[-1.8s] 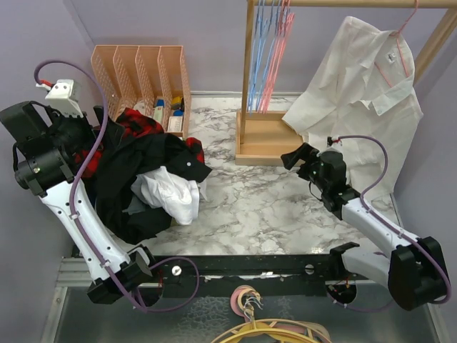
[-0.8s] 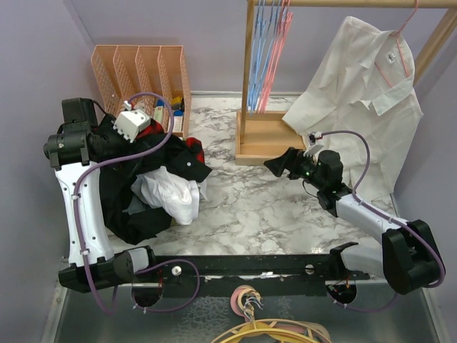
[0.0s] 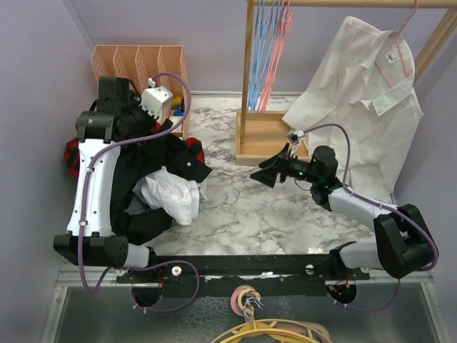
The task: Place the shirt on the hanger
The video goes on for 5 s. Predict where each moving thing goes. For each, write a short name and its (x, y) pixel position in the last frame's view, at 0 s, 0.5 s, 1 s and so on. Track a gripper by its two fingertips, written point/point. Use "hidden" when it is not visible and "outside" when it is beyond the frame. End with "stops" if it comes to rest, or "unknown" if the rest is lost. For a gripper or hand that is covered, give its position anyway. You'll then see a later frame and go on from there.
black button-up shirt: (146, 175) (148, 174) (148, 174) (146, 174) (145, 171) (145, 153) (155, 125) (180, 125) (192, 129) (196, 163) (175, 161)
robot's left gripper: (138, 123)/(161, 142) (160, 129)/(171, 139) (164, 131)/(164, 132) (162, 133)/(162, 133) (164, 126)/(164, 127) (134, 85)/(134, 85) (129, 50)/(129, 51) (164, 42)/(165, 42) (182, 38)/(182, 39) (203, 95)/(203, 95) (107, 93)/(107, 94)
robot's right gripper: (251, 175)/(258, 165) (249, 176)/(255, 165) (224, 187)/(226, 169) (194, 156)/(200, 135) (173, 147)/(178, 132) (159, 81)/(159, 80) (177, 40)/(178, 37) (221, 32)/(222, 29) (241, 30)/(243, 27) (241, 113)/(242, 112) (220, 171)/(232, 142)

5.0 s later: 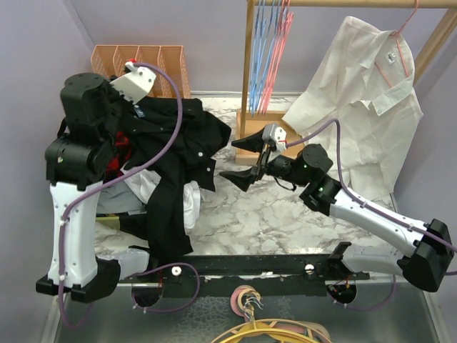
black button-up shirt: (175, 161) (173, 159) (173, 159) (174, 159) (191, 155) (218, 154) (221, 173) (218, 187) stops
pink wire hanger: (279, 57) (280, 56) (282, 53) (282, 53) (282, 55) (285, 56) (286, 57) (287, 57) (287, 57) (289, 57) (292, 57)
robot's left gripper: (106, 94)/(107, 94) (99, 94)/(99, 94) (101, 99)/(102, 99) (106, 98)/(107, 98) (120, 96)/(120, 97) (151, 78)/(151, 79) (192, 94)/(193, 94) (216, 124)/(217, 125) (220, 120)/(221, 121) (219, 128)/(224, 134) (225, 131)/(234, 146)
robot's right gripper: (221, 170)/(232, 142) (228, 147)/(242, 131) (210, 126)/(219, 110) (210, 129)/(211, 127) (240, 133)/(240, 131) (321, 81)/(323, 79) (286, 136)/(287, 135) (273, 165)/(296, 159) (239, 159)/(256, 145) (237, 140)/(238, 140) (251, 134)/(252, 134)

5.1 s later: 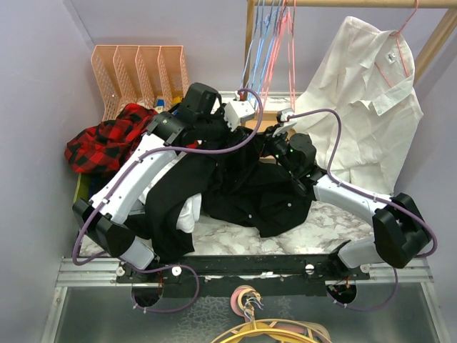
pink wire hanger: (292, 57) (292, 57) (293, 57) (289, 57) (287, 57) (286, 57) (288, 57) (291, 57) (296, 55) (317, 56) (321, 148)
robot's left gripper: (228, 135)/(236, 149) (226, 150)/(228, 154) (218, 147)/(218, 147) (217, 149)/(218, 149) (210, 145)/(210, 145) (204, 142)/(204, 143) (204, 144)/(204, 144) (204, 144)/(204, 144) (203, 143)/(203, 143) (211, 144)/(211, 144) (213, 136)/(213, 137)
robot's right gripper: (251, 134)/(252, 133) (252, 135)/(254, 134) (249, 139)/(264, 134) (257, 165)/(275, 152) (291, 76)/(308, 75) (291, 49)/(306, 50) (285, 53)/(300, 54) (284, 59)/(297, 60) (293, 75)/(295, 75) (314, 76)/(316, 76) (322, 181)/(323, 181)

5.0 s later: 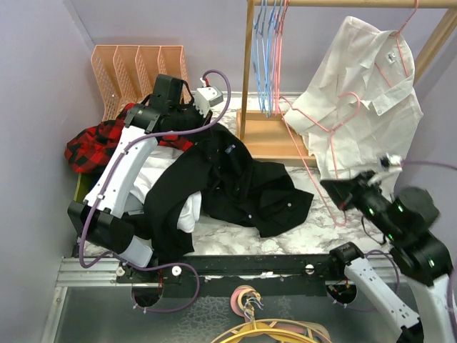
black button-up shirt: (216, 189) (216, 186) (217, 187) (217, 187) (215, 186) (214, 186) (210, 180) (206, 177) (200, 172) stops
pink wire hanger: (321, 150) (289, 184) (278, 178) (268, 172) (264, 164) (262, 159) (261, 160) (261, 161) (258, 161) (257, 159) (257, 155)
robot's left gripper: (213, 136)/(213, 136) (218, 126)/(218, 126) (231, 136)/(231, 136) (237, 139)/(240, 146) (180, 118)/(197, 141) (170, 157)/(182, 179) (164, 142)/(165, 142) (157, 112)/(159, 116) (156, 79)/(161, 91) (156, 66)/(171, 90) (148, 91)/(164, 116)
robot's right gripper: (322, 180)/(323, 180) (300, 212)/(301, 212) (287, 196)/(288, 195) (273, 188)/(274, 188) (270, 183)/(271, 182) (269, 181)/(269, 181) (269, 184)/(270, 183) (270, 184)/(270, 184) (268, 184)/(269, 184) (267, 180)/(268, 180) (265, 177)/(265, 177)

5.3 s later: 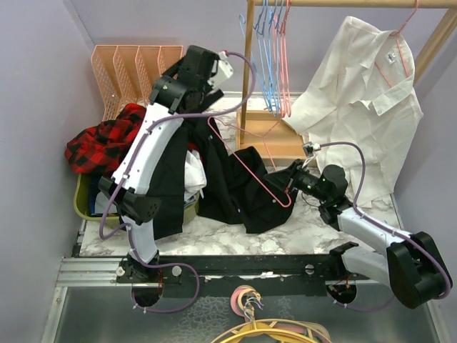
pink wire hanger: (256, 153) (264, 153) (286, 153) (300, 155) (292, 160) (279, 166) (271, 164) (270, 166) (265, 162) (257, 156) (256, 156)
robot's left gripper: (173, 78)/(192, 102) (199, 110)/(218, 127) (202, 114)/(217, 128) (200, 121)/(212, 133) (203, 130)/(203, 130) (207, 119)/(207, 119) (216, 130)/(216, 130) (207, 123)/(207, 124) (211, 121)/(211, 121) (220, 129)/(220, 129) (227, 137)/(228, 137)
robot's right gripper: (264, 176)/(265, 175) (268, 177)/(269, 176) (287, 180)/(288, 180) (301, 179)/(302, 179) (297, 182)/(299, 182) (285, 192)/(286, 191) (277, 192)/(277, 191) (277, 193)/(277, 193) (274, 194)/(274, 193) (264, 184)/(265, 183) (260, 179)/(260, 179)

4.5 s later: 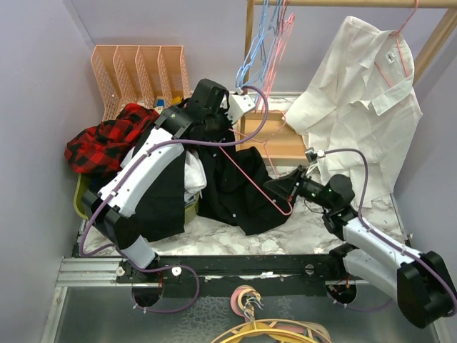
pink wire hanger: (257, 156) (256, 156) (256, 156) (258, 153) (261, 149) (261, 153) (258, 155) (253, 154) (249, 153) (239, 150) (232, 150)
robot's left gripper: (220, 129)/(220, 129) (228, 137)/(228, 138) (231, 144)/(231, 145) (229, 145)/(230, 146) (228, 144)/(229, 145) (228, 144)/(228, 145) (230, 150)/(231, 151) (228, 144)/(228, 145) (231, 141)/(232, 142) (234, 150)/(235, 152) (226, 141)/(235, 166)
robot's right gripper: (264, 183)/(264, 183) (260, 179)/(261, 179) (264, 185)/(264, 185) (263, 181)/(264, 180) (266, 173)/(267, 172) (274, 182)/(275, 182) (261, 183)/(261, 183) (258, 178)/(258, 177) (254, 179)/(254, 178) (242, 170)/(243, 169) (235, 168)/(235, 168)

